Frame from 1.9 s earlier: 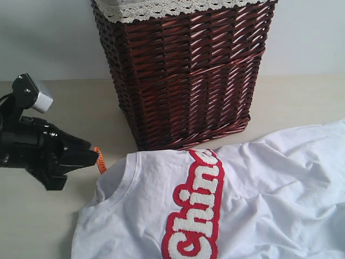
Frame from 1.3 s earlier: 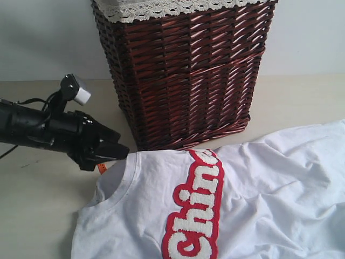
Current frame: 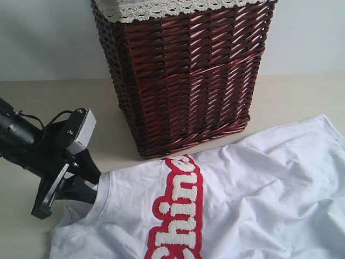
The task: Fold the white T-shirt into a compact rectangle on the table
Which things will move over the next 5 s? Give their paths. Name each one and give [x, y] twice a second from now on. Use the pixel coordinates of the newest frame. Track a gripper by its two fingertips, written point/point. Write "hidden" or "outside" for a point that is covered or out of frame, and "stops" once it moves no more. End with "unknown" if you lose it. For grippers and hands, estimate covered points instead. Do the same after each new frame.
white T-shirt with red lettering: [218, 208] [218, 208] [218, 208] [222, 210] [230, 212] [234, 213] [234, 213] [234, 213] [229, 211] [208, 204] [208, 204]
robot's left gripper: [105, 182]/[100, 202] [108, 129]/[112, 157] [144, 160]/[143, 179] [136, 198]/[135, 199] outside [135, 184]/[135, 216] [85, 226]/[78, 246] [101, 249]/outside [107, 250]/[106, 253] [102, 160]/[102, 162] [117, 125]/[123, 155]

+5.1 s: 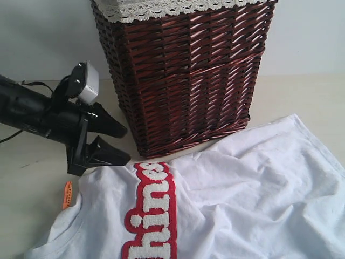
white T-shirt with red lettering: [208, 204] [208, 205] [199, 202] [208, 206] [213, 213] [211, 212] [210, 212] [210, 212] [209, 211] [204, 208] [198, 205]
robot's left gripper: [127, 136]/[130, 164] [125, 177]/[120, 201] [120, 146]/[120, 147] [109, 215]/[108, 216] outside [105, 183]/[91, 219] [84, 155]/[89, 178] [92, 183]/[99, 201] [85, 208]/[89, 224] [81, 211]/[81, 212] [105, 131]/[106, 133]

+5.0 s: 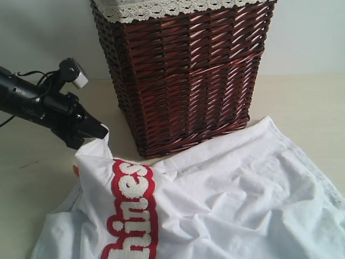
white T-shirt with red lettering: [198, 205] [201, 207] [204, 209] [204, 210] [204, 210] [204, 210] [204, 210] [203, 209] [194, 206] stops
robot's left gripper: [105, 131]/[106, 133] [83, 151]/[81, 154] [50, 234]/[47, 238] outside [56, 219]/[43, 255] [88, 142]/[91, 158] [92, 187]/[92, 203] [92, 212]/[85, 230] [98, 181]/[97, 199] [90, 186]/[86, 215] [86, 205]/[86, 207]

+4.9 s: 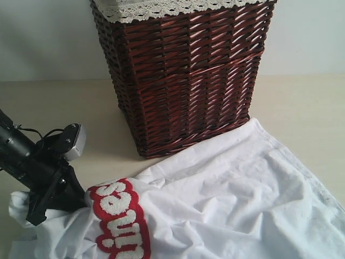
white T-shirt with red lettering: [194, 207] [182, 202] [174, 197] stops
robot's left gripper: [87, 203]/[86, 211] [84, 153]/[84, 155] [82, 131]/[83, 132] [76, 99]/[96, 118] [79, 94]/[90, 101] [102, 118]/[102, 118] [103, 146]/[104, 147] [89, 222]/[89, 223] [97, 130]/[97, 130] [90, 196]/[90, 196] [81, 147]/[81, 147]

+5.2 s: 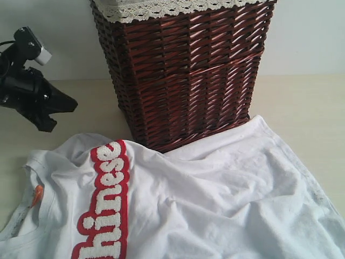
white T-shirt with red lettering: [172, 198] [172, 198] [172, 198] [166, 196] [160, 196] [156, 195] [152, 192] stops
robot's left gripper: [77, 108]/[77, 108] [98, 126]/[100, 140] [100, 145]/[101, 158] [81, 119]/[81, 120] [66, 114]/[67, 115] [58, 118]/[59, 118] [56, 96]/[70, 97] [14, 4]/[15, 4] outside outside outside

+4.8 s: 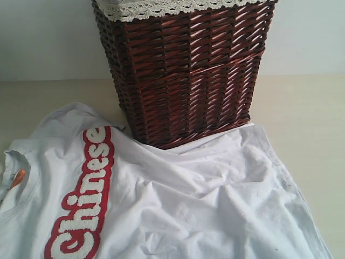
white T-shirt with red lettering: [152, 192] [152, 192] [152, 192] [152, 192] [152, 192] [152, 192] [152, 192] [173, 197] [195, 203] stops
robot's right gripper: outside outside outside [249, 109]/[256, 104] [225, 135]/[229, 133] [257, 203]/[257, 196] [306, 240]/[306, 239] outside outside [315, 228]/[310, 216] outside

